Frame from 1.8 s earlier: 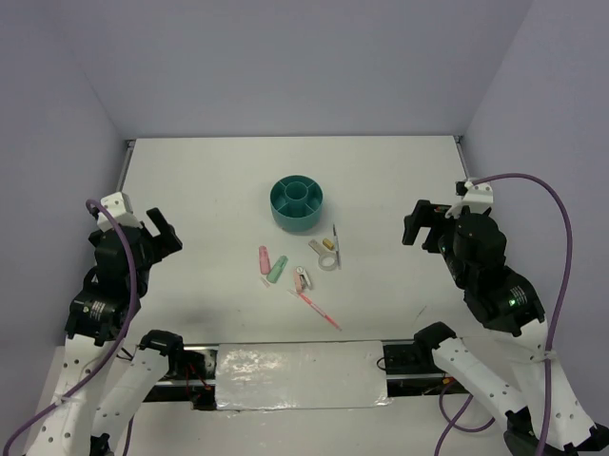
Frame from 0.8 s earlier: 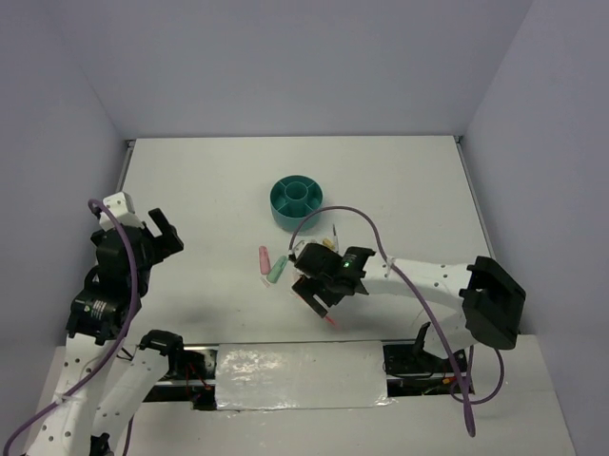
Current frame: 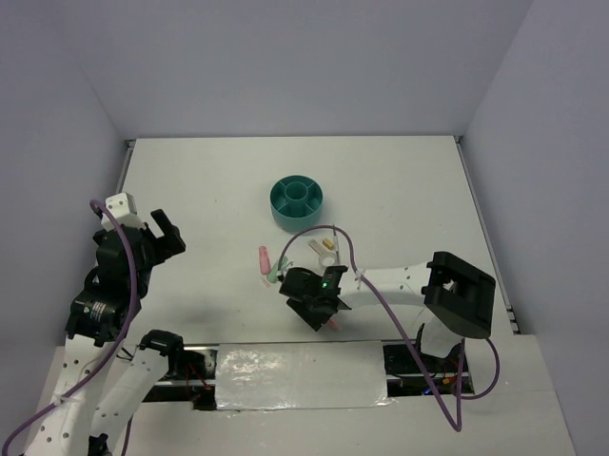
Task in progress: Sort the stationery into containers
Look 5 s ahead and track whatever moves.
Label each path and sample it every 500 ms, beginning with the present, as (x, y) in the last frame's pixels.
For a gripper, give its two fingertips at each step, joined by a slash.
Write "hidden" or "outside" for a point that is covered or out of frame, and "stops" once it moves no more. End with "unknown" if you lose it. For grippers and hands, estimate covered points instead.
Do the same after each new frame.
orange highlighter pen: (320, 311) (313, 313) hidden (350, 269) (357, 267) (363, 265) (363, 265) (362, 266) (361, 268) (348, 273) (329, 276)
robot's left gripper: (140, 240)/(176, 227) (141, 241)/(176, 228) (145, 241)/(180, 229) (189, 257)/(219, 247) (230, 288)/(261, 278) (254, 286)/(282, 279) (263, 290)/(288, 285) (270, 296)/(286, 293) (278, 296)/(278, 296) (279, 268)/(279, 268) (255, 203)/(255, 203)
robot's right gripper: (315, 323)/(325, 311) (317, 319)/(321, 316) (325, 317)/(325, 317) (342, 284)/(342, 284) (363, 275)/(363, 275) (367, 273)/(367, 273) (366, 274)/(366, 274) (365, 275)/(365, 275) (364, 277)/(364, 277) (360, 279)/(360, 279) (320, 284)/(320, 284)

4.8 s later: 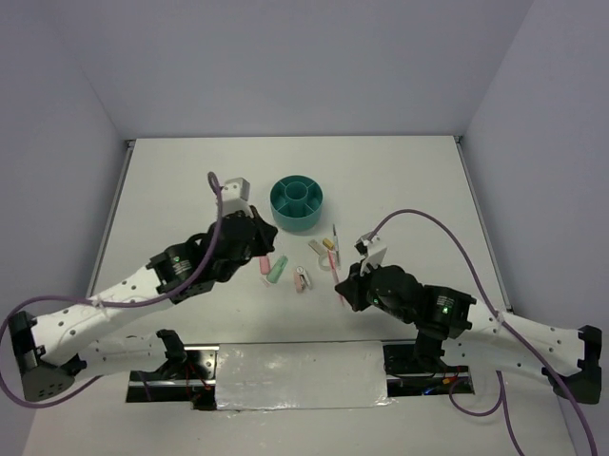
orange highlighter pen: (335, 277) (315, 274) (296, 270) (282, 266) (283, 263) (283, 263) (285, 262) (283, 263) stops
robot's left gripper: (273, 227)/(273, 227) (255, 194)/(255, 194) (267, 210)/(267, 210) (270, 218)/(270, 218) stops
robot's right gripper: (337, 285)/(337, 285) (296, 290)/(296, 290) (284, 279)/(284, 279) (282, 272)/(282, 272) (283, 269)/(283, 269) (283, 270)/(283, 270) (286, 269)/(286, 269) (283, 270)/(283, 270) stops

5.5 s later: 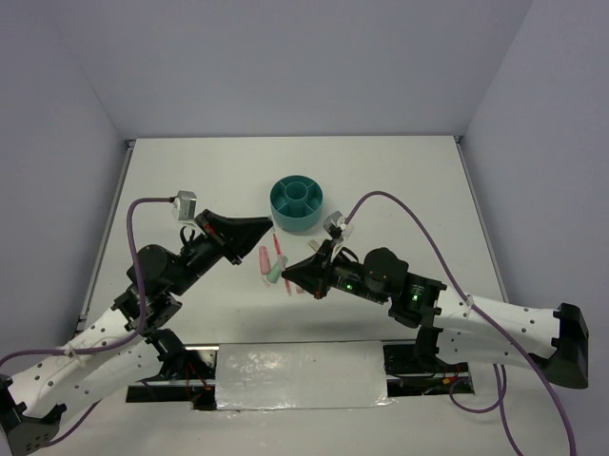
orange highlighter pen: (282, 264) (282, 261) (282, 257) (281, 251) (280, 248) (282, 246) (284, 246) (284, 245) (284, 233) (283, 208) (293, 174)
clear pen cap: (272, 224) (274, 225) (274, 225) (272, 224) (272, 221) (276, 221) (280, 222) (279, 221) (279, 209) (282, 183) (292, 154)
robot's left gripper: (269, 220)/(269, 220) (271, 220)/(271, 220) (273, 222)/(273, 222) (271, 223)/(271, 223) (272, 220)/(272, 220) (277, 221)/(277, 221) (279, 222)/(279, 222) (280, 221)/(280, 221) (278, 220)/(278, 220) (249, 214)/(274, 219) (213, 218)/(244, 221)
robot's right gripper: (283, 270)/(283, 270) (284, 268)/(284, 268) (284, 262)/(284, 262) (283, 259)/(283, 259) (281, 253)/(281, 253) (283, 252)/(283, 252) (284, 252)/(284, 252) (285, 250)/(285, 250) (286, 248)/(286, 248) (283, 218)/(283, 218) (295, 181)/(295, 181)

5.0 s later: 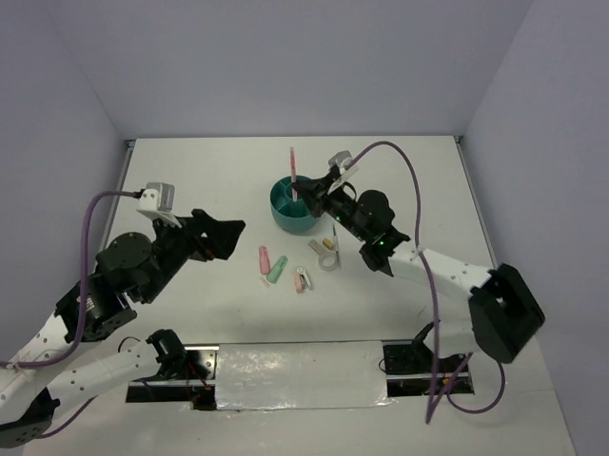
orange highlighter pen: (293, 174) (289, 167) (293, 167) (296, 167) (298, 167) (301, 174) (305, 187) stops
clear pen cap: (292, 154) (287, 149) (292, 149) (297, 148) (298, 148) (302, 158) (311, 179) stops
robot's left gripper: (213, 218)/(244, 222) (215, 250)/(246, 260) (216, 250)/(246, 262) (215, 250)/(245, 262) (213, 250)/(243, 262) (212, 249)/(242, 262) (210, 247)/(243, 255) (204, 249)/(238, 251) (206, 251)/(240, 258) stops
robot's right gripper: (295, 181)/(295, 181) (291, 173)/(291, 173) (290, 173)/(290, 173) (298, 171)/(298, 171) (298, 172)/(298, 172) (294, 178)/(307, 171) (303, 178)/(327, 168) (340, 207)/(364, 207) (338, 232)/(353, 230) (335, 237)/(348, 235) (335, 240)/(346, 238)

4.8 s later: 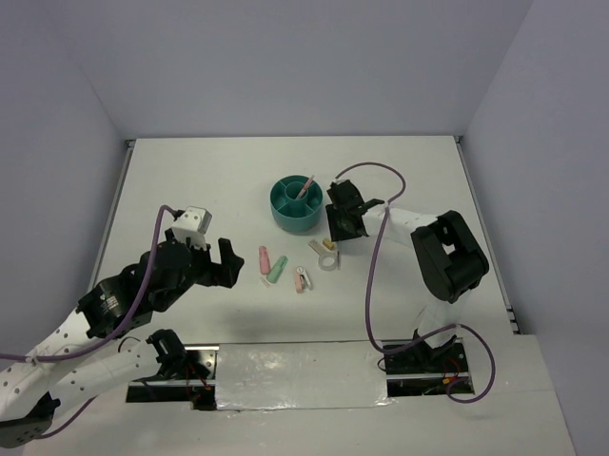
dark blue pen: (337, 246) (341, 247) (344, 250) (364, 230) (369, 232) (359, 247) (358, 248) (355, 249) stops
robot's left gripper: (209, 251)/(243, 259) (210, 251)/(243, 260) (211, 251)/(244, 260) (230, 258)/(262, 263) (235, 276)/(262, 263) (243, 280)/(264, 268) (248, 283)/(266, 272) (247, 283)/(264, 272) (247, 288)/(263, 277) (247, 289)/(262, 279) (254, 286)/(256, 285)
robot's right gripper: (335, 237)/(346, 235) (338, 242)/(345, 241) (343, 244)/(343, 244) (365, 222)/(365, 222) (369, 226)/(369, 226) (358, 241)/(358, 241) (356, 242)/(356, 242) (354, 244)/(354, 244) stops

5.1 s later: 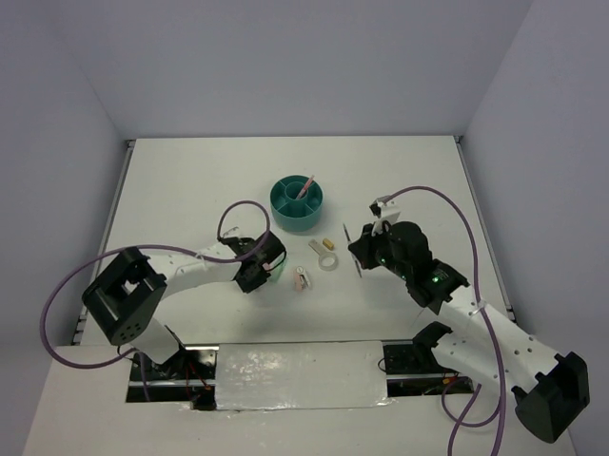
dark blue pen: (352, 251) (325, 265) (290, 281) (281, 276) (281, 272) (283, 270) (284, 267) (286, 262) (284, 256) (282, 251) (279, 248)
clear pen cap: hidden hidden (254, 229) (261, 229) (267, 232) (271, 234) (273, 236) (273, 236) (274, 231) (273, 227) (271, 223)
robot's left gripper: (254, 286)/(256, 285) (246, 255)/(248, 254) (256, 223)/(257, 224) (259, 223)/(260, 224) (266, 230)/(267, 231) (269, 232)/(270, 233) (271, 233)/(272, 234) (273, 235)/(275, 236) (273, 230)/(274, 231) (275, 227)/(276, 228) (271, 224)/(272, 225)
robot's right gripper: (351, 246)/(351, 246) (322, 260)/(322, 260) (282, 275)/(282, 275) (275, 269)/(275, 269) (278, 266)/(278, 266) (280, 264)/(280, 264) (282, 261)/(282, 261) (283, 254)/(283, 254) (284, 246)/(284, 246) (280, 244)/(280, 244) (277, 240)/(277, 240)

